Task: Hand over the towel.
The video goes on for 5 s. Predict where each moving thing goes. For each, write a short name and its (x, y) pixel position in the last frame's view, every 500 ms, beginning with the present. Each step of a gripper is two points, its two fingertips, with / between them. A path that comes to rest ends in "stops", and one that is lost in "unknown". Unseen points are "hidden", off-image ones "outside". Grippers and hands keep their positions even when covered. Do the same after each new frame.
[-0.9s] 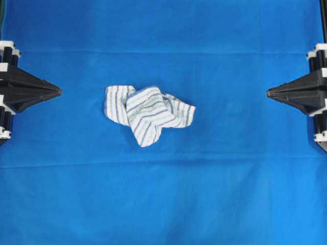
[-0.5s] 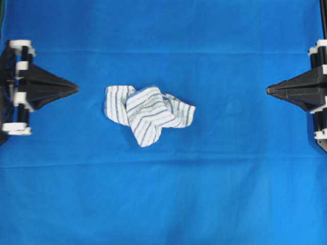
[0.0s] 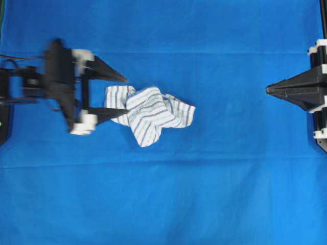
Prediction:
white and blue striped towel: (147, 112) (149, 114) (151, 112) (175, 104) (172, 103) (169, 102) (162, 102) (149, 106) (149, 104) (151, 101) (155, 97)
left gripper: (127, 80)/(129, 111) (151, 92)/(157, 124) (153, 106)/(155, 112) (165, 89)/(166, 99) (162, 87)/(162, 98) (159, 86)/(158, 98) (157, 85)/(156, 98) (157, 84)/(156, 98) (158, 85)/(157, 98) (153, 80)/(152, 101) (129, 68)/(127, 106)
right gripper: (266, 89)/(266, 92) (263, 90)/(263, 93) (261, 91)/(261, 94) (260, 92)/(260, 95) (233, 88)/(233, 102) (206, 84)/(206, 109) (177, 83)/(177, 113) (145, 84)/(146, 112) (137, 90)/(138, 104) (138, 93)/(138, 100) (144, 94)/(144, 100)

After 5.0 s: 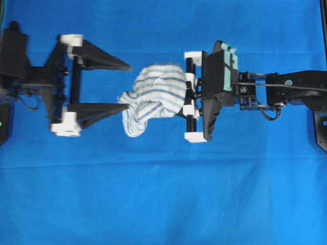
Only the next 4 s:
white and blue striped towel: (155, 96) (155, 98) (156, 107) (157, 116) (154, 120) (147, 118) (144, 117) stops
left gripper: (131, 68)/(129, 106) (107, 66)/(106, 105) (108, 67)/(106, 105) (108, 67)/(106, 105) (108, 68)/(106, 106) (108, 69)/(105, 106) (96, 70)/(93, 107) (73, 70)/(70, 108) (51, 70)/(47, 108)
right gripper: (144, 94)/(144, 100) (146, 95)/(146, 101) (148, 103)/(148, 109) (150, 111)/(150, 116) (155, 107)/(154, 118) (162, 93)/(160, 113) (183, 83)/(181, 110) (217, 78)/(216, 106) (250, 73)/(250, 103)

